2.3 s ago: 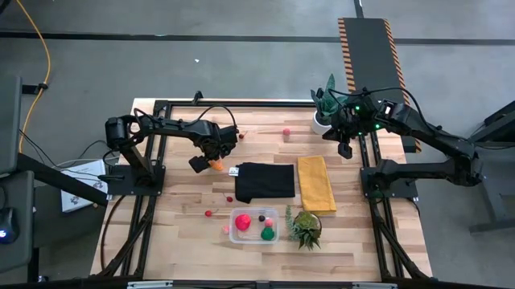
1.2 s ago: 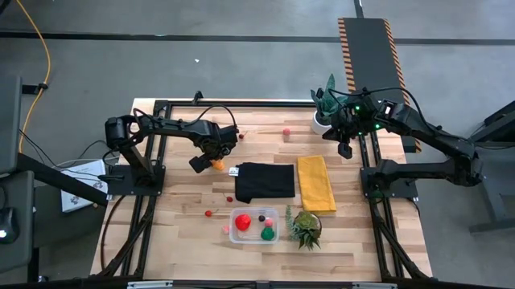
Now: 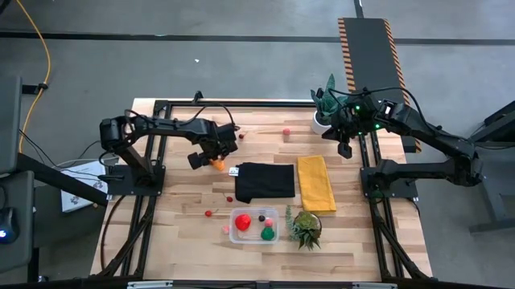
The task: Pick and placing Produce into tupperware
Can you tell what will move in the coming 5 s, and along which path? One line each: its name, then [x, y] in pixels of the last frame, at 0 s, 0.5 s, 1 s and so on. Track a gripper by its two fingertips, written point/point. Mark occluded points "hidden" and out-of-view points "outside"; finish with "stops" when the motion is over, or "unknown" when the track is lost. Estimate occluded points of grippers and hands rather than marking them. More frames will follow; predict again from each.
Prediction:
orange toy carrot: [217, 164] [218, 163] [220, 161] [227, 164] [234, 166] [237, 178] [238, 196] [241, 200] [245, 199] [251, 202] [258, 207]
robot's left gripper: [213, 163]/[221, 160] [215, 159]/[223, 156] [216, 160]/[225, 158] [222, 163]/[229, 163] [234, 165]/[238, 165] [236, 176]/[236, 179] [238, 197]/[235, 201] [241, 201]/[240, 208] [243, 196]/[243, 204] [254, 195]/[255, 205] [256, 202]/[256, 212]
robot's right gripper: [322, 137]/[322, 137] [321, 137]/[321, 137] [320, 136]/[320, 135] [316, 130]/[316, 129] [314, 126]/[314, 126] [313, 125]/[313, 124] [313, 124]/[313, 124] [313, 125]/[313, 124] [314, 127]/[315, 126] [316, 130]/[316, 129] [318, 133]/[318, 132]

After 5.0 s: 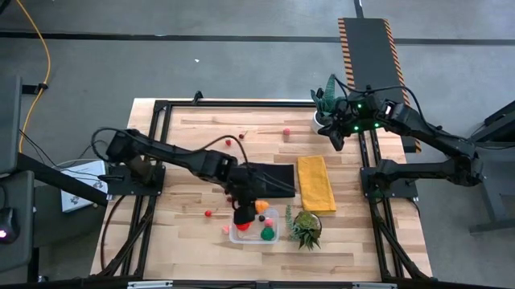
orange toy carrot: [258, 207] [259, 217] [260, 225] [261, 225] [261, 225] [260, 227] [257, 229] stops
robot's left gripper: [256, 202]/[256, 212] [255, 211]/[256, 221] [258, 218]/[258, 228] [258, 219]/[259, 229] [258, 221]/[259, 231] [256, 222]/[257, 232] [255, 224]/[257, 235] [260, 216]/[260, 220] [256, 201]/[256, 201] [244, 166]/[244, 167] [221, 130]/[222, 131]
robot's right gripper: [318, 133]/[318, 132] [319, 134]/[319, 134] [319, 134]/[319, 134] [320, 136]/[321, 136] [320, 136]/[321, 136] [320, 136]/[321, 136] [321, 137]/[321, 136] [320, 137]/[321, 136] [320, 137]/[321, 136] [317, 135]/[317, 134] [298, 133]/[298, 132]

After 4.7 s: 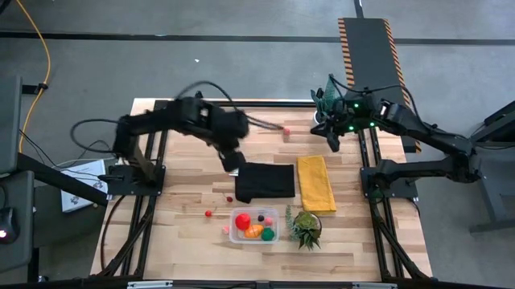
robot's left gripper: [237, 146]/[237, 146] [211, 128]/[211, 129] [220, 142]/[220, 142] [217, 141]/[217, 141] stops
robot's right gripper: [310, 133]/[310, 132] [291, 132]/[291, 132] [282, 124]/[285, 121] [279, 120]/[284, 116] [286, 121]/[295, 116] [283, 128]/[292, 123] [283, 130]/[293, 126] [283, 131]/[293, 128] stops

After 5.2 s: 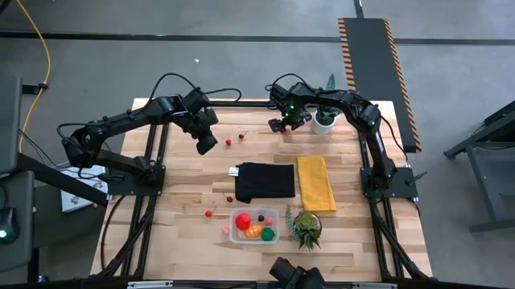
pink berry: [286, 132] [286, 132] [286, 132] [286, 132] [281, 127] [275, 121] hidden hidden hidden hidden hidden
robot's left gripper: [216, 142]/[216, 143] [215, 143]/[215, 143] [215, 143]/[215, 143] [215, 143]/[215, 143] [215, 143]/[215, 143] [215, 143]/[215, 143] [214, 147]/[214, 147] [204, 148]/[204, 148] [191, 150]/[191, 150] [184, 148]/[184, 148] [179, 148]/[179, 148]
robot's right gripper: [281, 134]/[290, 131] [281, 133]/[290, 131] [282, 133]/[289, 131] [283, 133]/[288, 131] [282, 130]/[287, 128] [272, 120]/[277, 118] [268, 124]/[273, 121] [264, 133]/[268, 129] [262, 141]/[266, 136] [258, 160]/[262, 155] [258, 183]/[261, 177]

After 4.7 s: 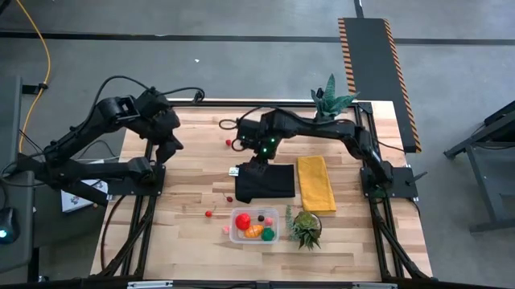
robot's left gripper: [182, 148]/[182, 148] [177, 148]/[177, 148] [174, 148]/[174, 148] [174, 148]/[174, 148] [174, 148]/[174, 148] [174, 148]/[174, 148] [174, 148]/[174, 148] [174, 148]/[174, 148] [175, 145]/[175, 145] [178, 141]/[178, 141] [200, 135]/[200, 135]
robot's right gripper: [258, 168]/[261, 163] [254, 192]/[257, 185] [254, 213]/[256, 206] [255, 220]/[256, 211] [257, 224]/[259, 217] [260, 229]/[262, 222] [259, 230]/[260, 222] [258, 231]/[260, 222] [240, 209]/[242, 199] [237, 166]/[241, 158] [250, 129]/[255, 121]

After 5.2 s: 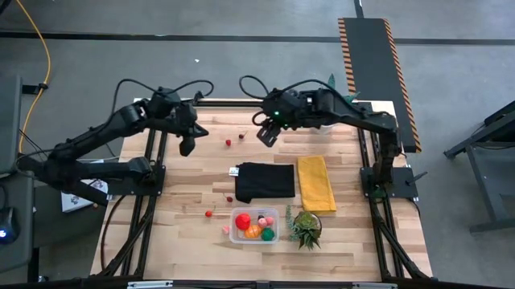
robot's left gripper: [208, 133]/[208, 133] [218, 136]/[219, 142] [218, 131]/[219, 139] [218, 136]/[224, 137] [221, 136]/[229, 136] [225, 135]/[233, 135] [223, 140]/[231, 140] stops
robot's right gripper: [263, 123]/[269, 115] [289, 118]/[296, 110] [311, 126]/[317, 121] [316, 146]/[320, 142] [321, 155]/[320, 151] [327, 155]/[324, 150] stops

